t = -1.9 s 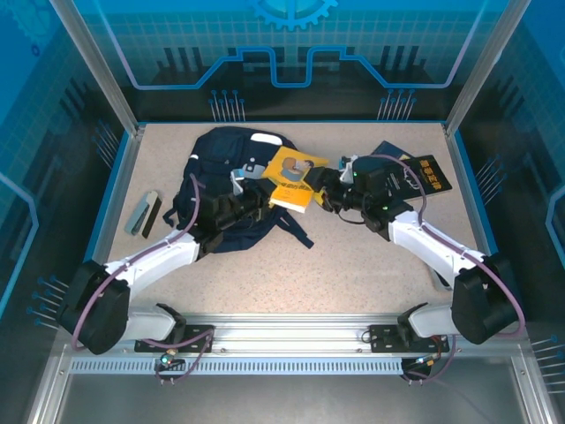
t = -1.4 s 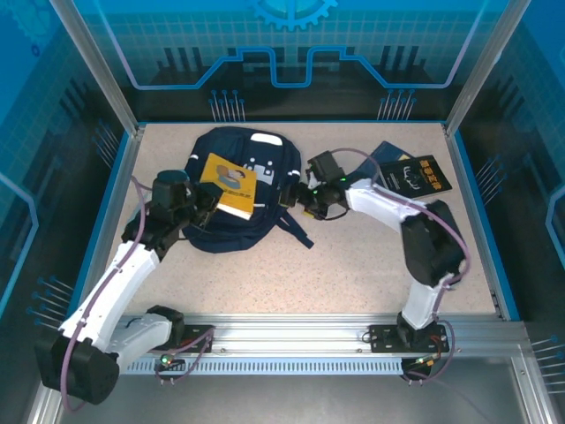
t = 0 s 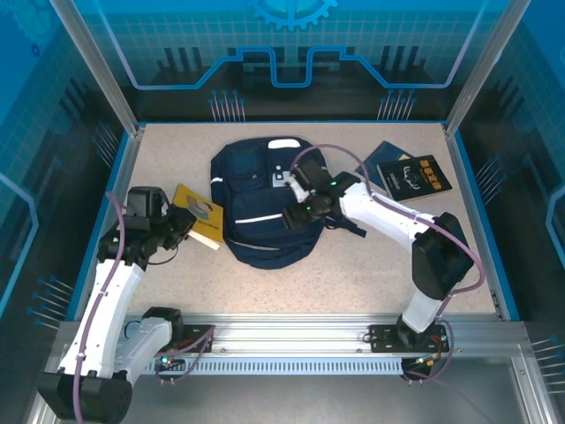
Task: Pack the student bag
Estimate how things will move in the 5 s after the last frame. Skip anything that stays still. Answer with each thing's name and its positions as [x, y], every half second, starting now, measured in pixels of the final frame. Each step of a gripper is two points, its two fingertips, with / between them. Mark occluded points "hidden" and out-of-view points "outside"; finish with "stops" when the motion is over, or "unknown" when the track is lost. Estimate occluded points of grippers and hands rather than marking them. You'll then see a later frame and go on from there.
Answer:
navy backpack: [269, 201] [269, 201] [269, 201] [271, 194] [274, 189] [278, 187] [276, 191] [271, 195] [267, 196] [266, 197] [275, 195]
yellow book: [196, 216] [193, 218] [192, 219] [192, 221] [201, 220] [211, 218] [230, 210] hidden hidden hidden hidden
robot's left gripper: [189, 223]/[192, 219] [185, 225]/[188, 221] [184, 225]/[187, 221] [182, 231]/[185, 227] [194, 233]/[196, 230] [197, 234]/[200, 230] [215, 212]/[217, 209] [244, 205]/[246, 202] [258, 197]/[260, 194] [248, 193]/[256, 180] [218, 212]/[227, 194]
robot's right gripper: [291, 220]/[308, 213] [268, 240]/[276, 223] [265, 241]/[269, 224] [256, 212]/[256, 212] [256, 169]/[256, 169] [265, 162]/[265, 162] [254, 167]/[254, 167] [249, 166]/[249, 166] [247, 161]/[247, 161] [253, 158]/[253, 158] [260, 161]/[260, 161]

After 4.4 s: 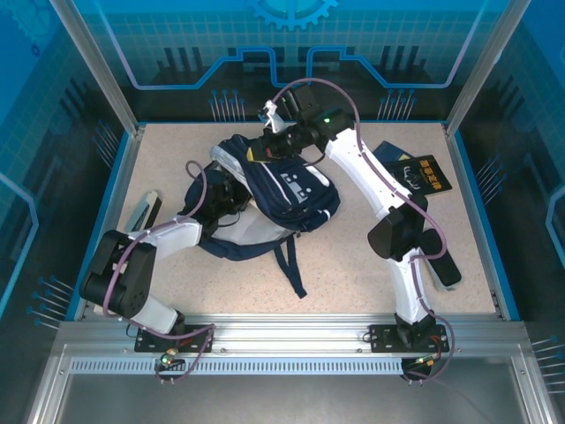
navy backpack: [264, 197] [273, 196] [282, 194] [274, 195] [267, 195] [261, 195] stops
black book with antlers: [414, 178] [414, 178] [414, 178] [414, 178] [414, 178] [414, 178] [414, 178] [408, 184] [395, 197] [350, 238] [344, 246]
robot's left gripper: [253, 191]/[259, 180] [226, 202]/[235, 185] [202, 221]/[218, 204] [248, 195]/[260, 188] [243, 209]/[254, 204] [233, 222]/[251, 212] [224, 216]/[251, 203] [222, 218]/[249, 205] [223, 218]/[250, 205] [226, 218]/[253, 205] [263, 227]/[287, 221]
robot's right gripper: [250, 159]/[250, 159] [262, 155]/[262, 155] [252, 180]/[267, 178] [314, 191]/[334, 196] [300, 180]/[317, 186] [311, 164]/[330, 168] [365, 160]/[391, 167] [374, 166]/[396, 174] [360, 192]/[381, 200] [317, 238]/[338, 242] [341, 230]/[360, 237]

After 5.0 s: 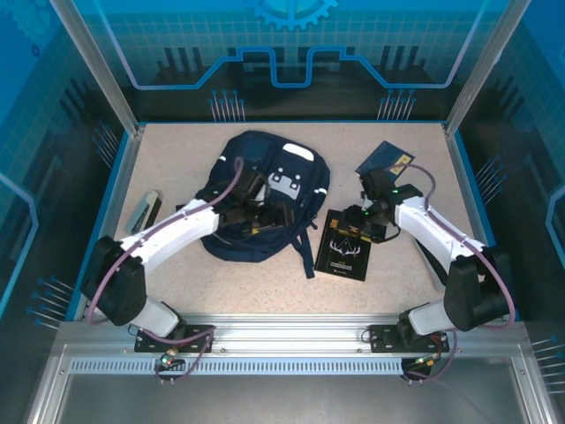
black book with antlers: [344, 246] [344, 246] [344, 245] [343, 245] [343, 241] [343, 219] [326, 188] [309, 172] [300, 176] [291, 180] [274, 181]
robot's left gripper: [264, 227]/[288, 221] [312, 245]/[330, 243] [314, 248]/[330, 246] [317, 251]/[326, 250] [317, 251]/[325, 250] [298, 208]/[322, 198] [278, 211]/[299, 195] [282, 197]/[295, 177] [278, 194]/[281, 178] [272, 192]/[274, 184] [264, 198]/[265, 194]
robot's right gripper: [342, 229]/[361, 237] [358, 247]/[374, 254] [356, 250]/[369, 255] [359, 250]/[367, 253] [361, 245]/[361, 245] [358, 217]/[358, 217] [344, 185]/[344, 185] [325, 169]/[325, 169] [311, 173]/[311, 173] [305, 183]/[305, 183] [305, 183]/[321, 197]

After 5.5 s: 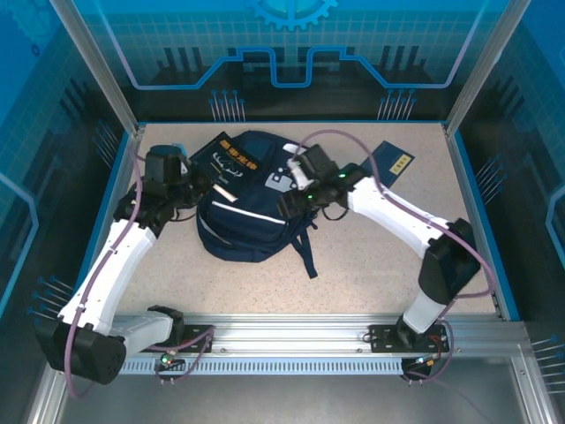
black book with antlers: [222, 166] [169, 189] [174, 197] [167, 199] [172, 201] [202, 197] [229, 189] [256, 180] [258, 182] [260, 183] hidden
robot's left gripper: [213, 176]/[216, 172] [165, 195]/[168, 191] [167, 204]/[170, 199] [160, 209]/[163, 205] [152, 212]/[156, 208] [188, 208]/[190, 204] [222, 205]/[224, 201] [242, 191]/[244, 188] [252, 186]/[255, 179] [227, 194]/[236, 175] [189, 215]/[203, 192]
robot's right gripper: [285, 208]/[306, 200] [243, 232]/[253, 216] [249, 237]/[253, 219] [251, 219]/[251, 219] [253, 173]/[253, 173] [254, 164]/[254, 164] [255, 162]/[255, 162] [252, 160]/[252, 160] [253, 158]/[253, 158] [257, 158]/[257, 158] [245, 188]/[256, 189]

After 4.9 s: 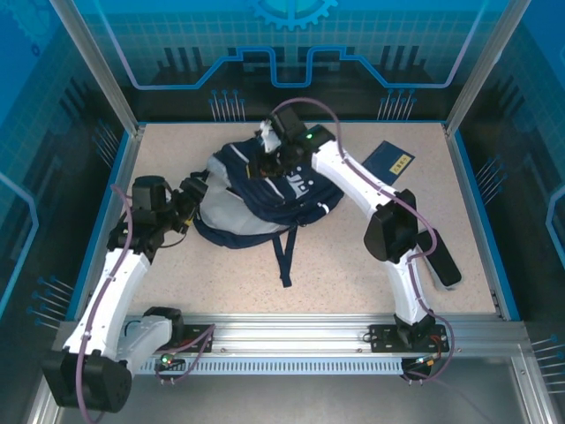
blue book with yellow label: [385, 165] [385, 165] [385, 165] [382, 172] [373, 200] [359, 242] [356, 251] [356, 251] [355, 251] [349, 250] [350, 247]
robot's left gripper: [193, 211]/[204, 188] [183, 215]/[205, 194] [186, 215]/[209, 195] [189, 215]/[211, 193] [204, 218]/[224, 198] [232, 227]/[255, 210] [288, 231]/[312, 225] [315, 249]/[332, 246] [323, 256]/[337, 254] [324, 257]/[333, 256] [324, 257]/[332, 256]
robot's right gripper: [250, 176]/[253, 176] [292, 168]/[317, 170] [356, 165]/[376, 172] [363, 170]/[379, 177] [356, 204]/[372, 214] [338, 258]/[358, 266] [361, 236]/[381, 245] [363, 248]/[384, 256] [361, 252]/[379, 259] [360, 251]/[370, 256] [364, 246]/[366, 247]

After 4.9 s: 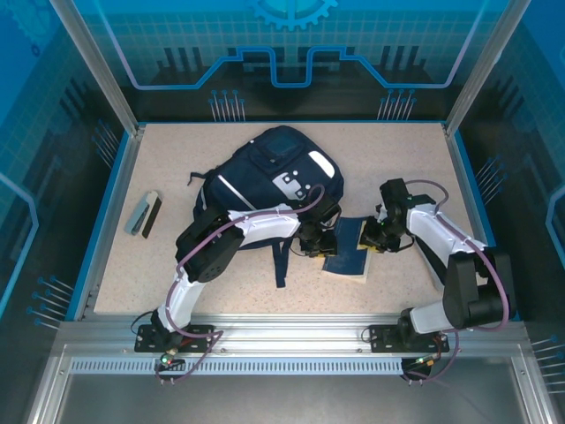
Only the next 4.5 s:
blue book with yellow label: [349, 248] [353, 240] [344, 210] [332, 180] [321, 179] [297, 186] [215, 182] [160, 197] [152, 204] [156, 206]
robot's left gripper: [324, 257]/[332, 256] [323, 255]/[335, 254] [293, 212]/[317, 199] [301, 206]/[317, 190] [305, 196]/[311, 185] [287, 198]/[288, 196] [214, 186]/[216, 184] [152, 205]/[154, 202] [151, 211]/[154, 209] [157, 216]/[159, 213]
robot's right gripper: [363, 245]/[367, 247] [366, 245]/[366, 245] [360, 202]/[360, 202] [347, 176]/[347, 176] [335, 176]/[335, 176] [319, 187]/[330, 199] [284, 215]/[304, 209] [227, 228]/[238, 213] [231, 226]/[238, 216] [232, 217]/[240, 208]

